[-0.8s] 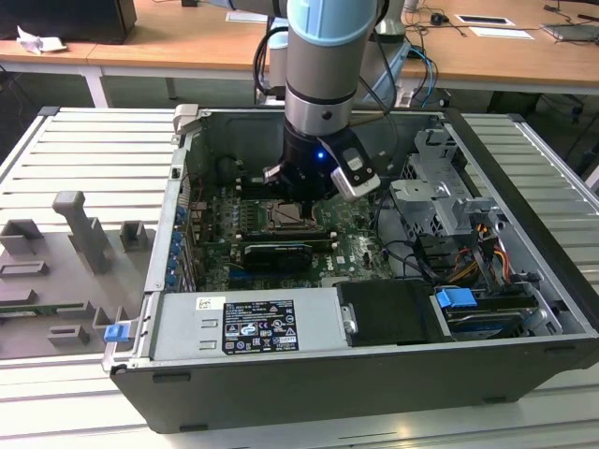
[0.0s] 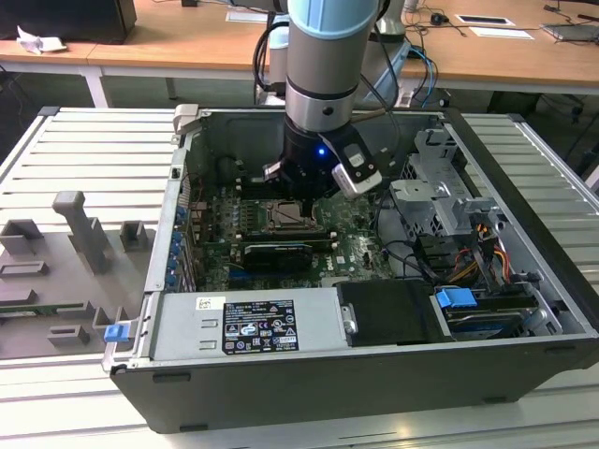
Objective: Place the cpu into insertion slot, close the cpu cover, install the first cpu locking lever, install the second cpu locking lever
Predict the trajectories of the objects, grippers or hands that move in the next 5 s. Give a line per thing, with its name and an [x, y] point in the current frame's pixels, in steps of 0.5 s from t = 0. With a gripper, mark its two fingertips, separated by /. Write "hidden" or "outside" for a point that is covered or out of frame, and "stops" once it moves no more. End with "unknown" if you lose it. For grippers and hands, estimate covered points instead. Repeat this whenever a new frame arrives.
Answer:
metal cpu locking lever: [310, 221] [308, 221] [306, 221] [305, 221] [304, 222] [304, 223] [303, 223] [301, 223] [298, 224] stops
gripper: [306, 218]/[306, 218] [307, 221]/[306, 221] [307, 220]/[306, 220] [298, 219]/[298, 219] [298, 221]/[297, 222] [297, 224]/[297, 224] [297, 225]/[297, 225] [296, 225]/[296, 225] [286, 226]/[285, 226] [280, 229]/[280, 229] [279, 231]/[279, 231]

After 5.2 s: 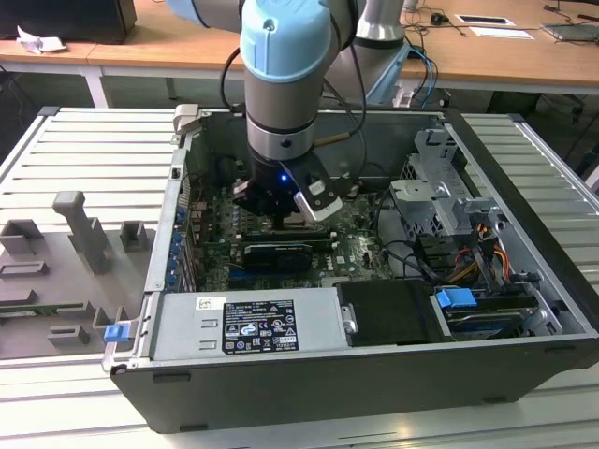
gripper: [278, 230]/[278, 230] [277, 230]/[276, 230] [276, 231]/[275, 231] [274, 232]/[273, 232] [270, 233]/[270, 233] [269, 236]/[268, 236] [268, 236]/[268, 236] [268, 237]/[267, 237] [268, 236]/[267, 236] stops

